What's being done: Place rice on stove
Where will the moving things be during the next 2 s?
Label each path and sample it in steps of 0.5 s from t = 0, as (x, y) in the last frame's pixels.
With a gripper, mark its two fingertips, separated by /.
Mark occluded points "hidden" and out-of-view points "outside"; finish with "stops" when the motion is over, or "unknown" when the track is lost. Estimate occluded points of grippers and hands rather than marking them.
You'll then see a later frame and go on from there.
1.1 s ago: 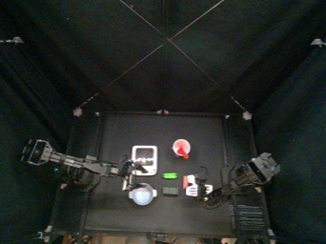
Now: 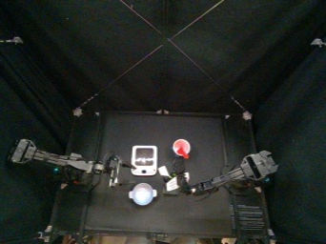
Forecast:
white rice piece: (164, 171) (151, 159) (145, 153) stops
robot's right gripper: (160, 175)/(167, 171) (148, 163)/(155, 158) (144, 158)/(151, 154) stops

